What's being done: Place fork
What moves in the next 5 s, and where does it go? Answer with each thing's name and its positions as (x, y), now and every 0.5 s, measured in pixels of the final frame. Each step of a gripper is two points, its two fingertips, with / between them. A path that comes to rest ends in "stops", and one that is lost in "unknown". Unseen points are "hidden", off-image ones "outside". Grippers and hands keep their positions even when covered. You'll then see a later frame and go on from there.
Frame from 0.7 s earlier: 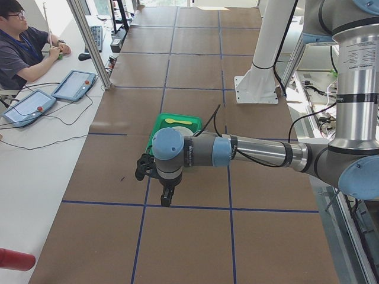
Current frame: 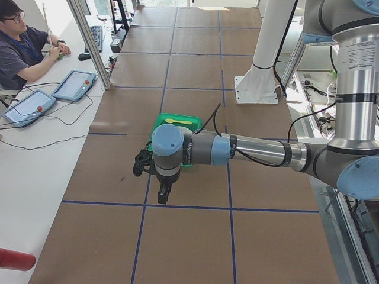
pale green plastic fork: hidden hidden hidden (177, 143) (177, 143) (177, 143) (177, 143) (177, 143) (177, 143) (173, 143) (169, 143)
black robot gripper: (162, 204)/(163, 201) (161, 186)/(162, 184) (160, 168)/(162, 166) (161, 154)/(163, 152) (167, 151)/(169, 149) (173, 148)/(175, 146) (176, 148)/(177, 145) (177, 148)/(178, 146) (178, 149)/(179, 147) (175, 148)/(176, 146) (172, 148)/(173, 146)

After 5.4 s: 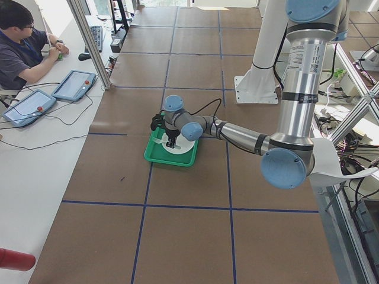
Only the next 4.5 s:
pale green plastic fork: (166, 143) (169, 148) (171, 152) (171, 155) (172, 157) (172, 157) hidden hidden hidden hidden
black robot gripper: (169, 147)/(171, 146) (173, 152)/(174, 150) (174, 155)/(175, 153) (174, 158)/(174, 155) (172, 160)/(173, 158) (166, 164)/(166, 162) (163, 184)/(164, 182) (162, 209)/(162, 207) (163, 213)/(163, 210) (164, 212)/(165, 210)

